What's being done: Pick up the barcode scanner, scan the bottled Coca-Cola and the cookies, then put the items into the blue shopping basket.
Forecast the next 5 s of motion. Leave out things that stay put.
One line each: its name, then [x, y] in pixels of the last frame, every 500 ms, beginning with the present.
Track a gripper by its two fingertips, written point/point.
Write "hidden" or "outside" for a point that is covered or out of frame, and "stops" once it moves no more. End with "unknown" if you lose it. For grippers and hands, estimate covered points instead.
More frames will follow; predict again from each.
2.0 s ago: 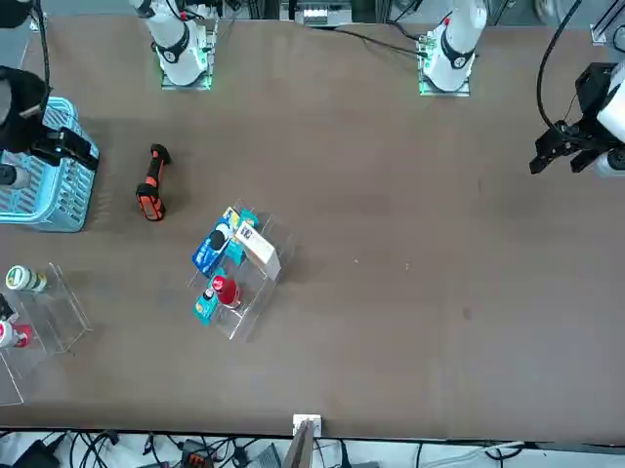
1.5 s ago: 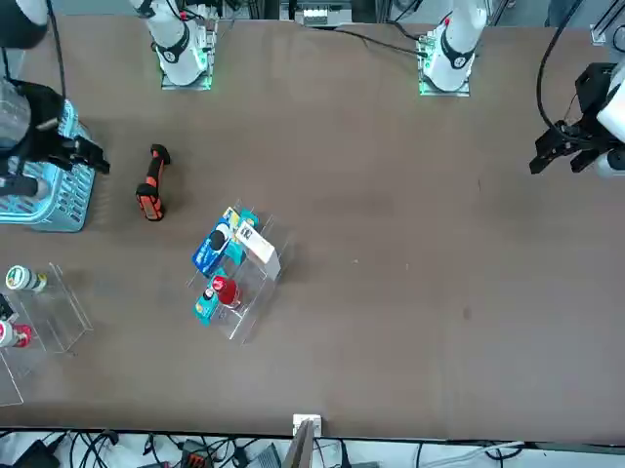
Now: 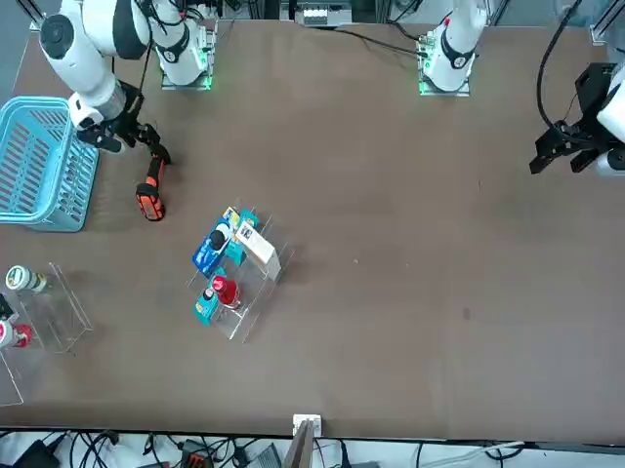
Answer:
orange and black barcode scanner: [152, 183] [152, 183] [152, 183] [152, 183] [152, 183] [152, 183] [146, 179] [141, 181] [146, 191] [154, 204] [162, 216]
left gripper: [154, 149]/[160, 139] [151, 162]/[158, 149] [150, 170]/[159, 155] [151, 174]/[162, 159] [151, 176]/[166, 167] [150, 176]/[164, 172] [144, 173]/[159, 170] [139, 174]/[155, 172] [145, 185]/[158, 182] [152, 199]/[163, 194] [160, 213]/[169, 207]

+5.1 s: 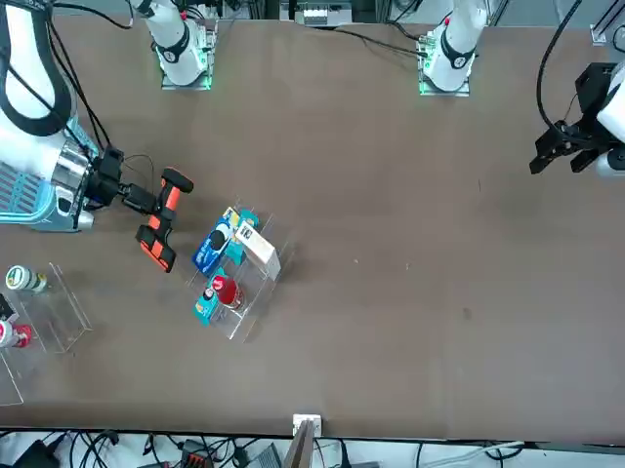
orange and black barcode scanner: [164, 219] [163, 224] [169, 226] [192, 221] [203, 227] [206, 230] [207, 231] [213, 224] [221, 215] [226, 208] [225, 206]
left gripper: [162, 216]/[170, 210] [161, 220]/[169, 214] [166, 222]/[174, 215] [189, 218]/[196, 211] [199, 224]/[207, 217] [202, 227]/[210, 220] [203, 228]/[211, 221] [209, 222]/[217, 215] [218, 214]/[225, 207] [223, 207]/[230, 200] [222, 205]/[229, 198]

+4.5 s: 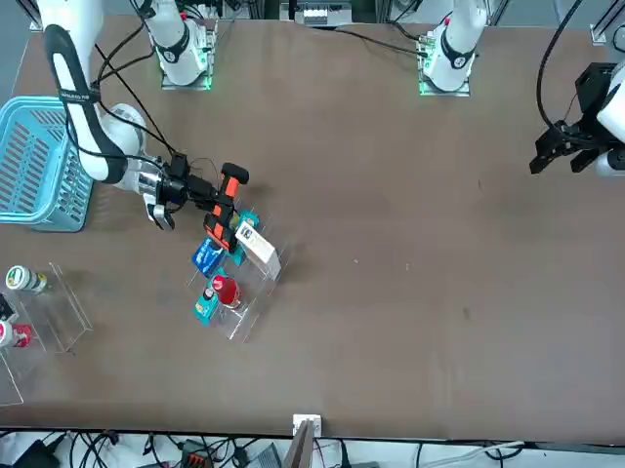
orange and black barcode scanner: [226, 208] [225, 206] [198, 204] [171, 194] [154, 185] [149, 175] [160, 174] [160, 180] [164, 184] stops
left gripper: [223, 207]/[230, 200] [222, 205]/[229, 198] [193, 202]/[201, 194] [168, 190]/[175, 183] [151, 181]/[163, 176] [146, 171]/[161, 168] [155, 168]/[172, 165] [156, 174]/[172, 171] [159, 177]/[176, 173] [156, 180]/[175, 171] [146, 189]/[155, 175]

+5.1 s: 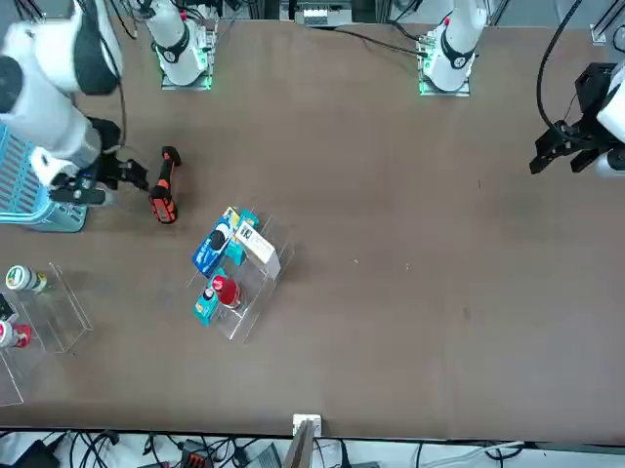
red Coca-Cola bottle: [227, 292] [227, 292] [227, 292] [227, 292] [227, 292] [227, 292] [227, 292] [227, 292] [219, 286] [182, 258] [135, 223]
left gripper: [144, 192]/[148, 176] [175, 236]/[177, 211] [206, 280]/[205, 246] [221, 280]/[220, 247] [228, 283]/[229, 253] [231, 286]/[233, 259] [232, 288]/[234, 264] [231, 288]/[232, 270] [216, 282]/[218, 270] [175, 255]/[178, 243] [123, 220]/[127, 207]

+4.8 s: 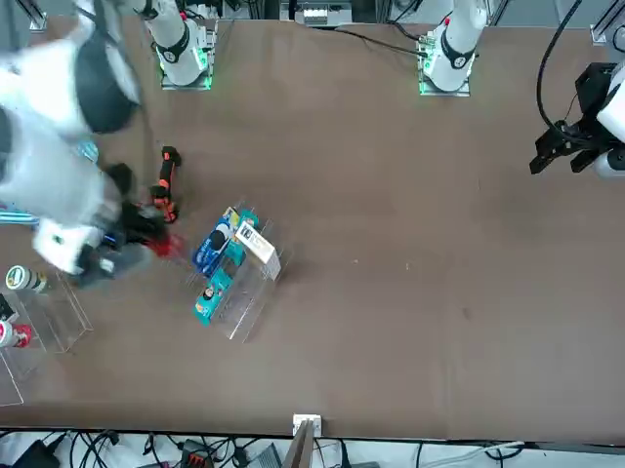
red Coca-Cola bottle: [164, 244] [107, 202] [49, 161] [24, 154] [29, 175] [29, 181] stops
left gripper: [154, 242]/[158, 229] [93, 197]/[96, 186] [31, 153]/[34, 143] [3, 147]/[11, 137] [8, 175]/[25, 163] [8, 183]/[29, 169] [1, 186]/[25, 169] [19, 197]/[41, 180] [95, 215]/[125, 189] [175, 229]/[209, 201] [219, 242]/[249, 216]

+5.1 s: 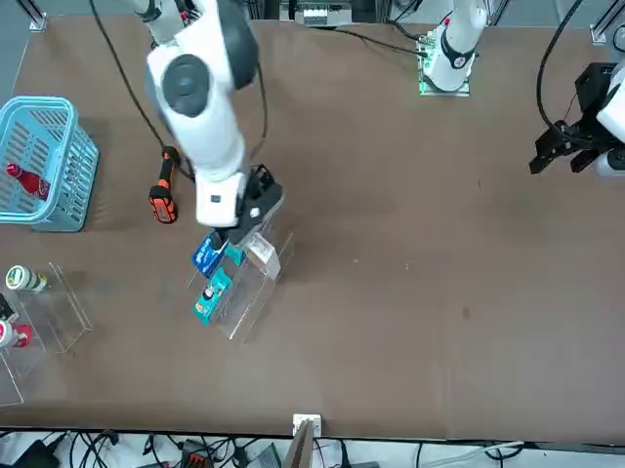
white cookie box: [258, 250] [258, 250] [258, 250] [258, 250] [252, 249] [218, 236] [102, 189] [40, 158] [21, 146] [21, 138] [31, 154]
left gripper: [227, 246]/[256, 220] [228, 251]/[258, 224] [234, 254]/[260, 230] [241, 251]/[258, 234] [237, 247]/[252, 234] [203, 232]/[217, 220] [84, 180]/[99, 173] [19, 155]/[31, 147] [1, 143]/[11, 135] [2, 137]/[17, 129] [12, 151]/[31, 147]

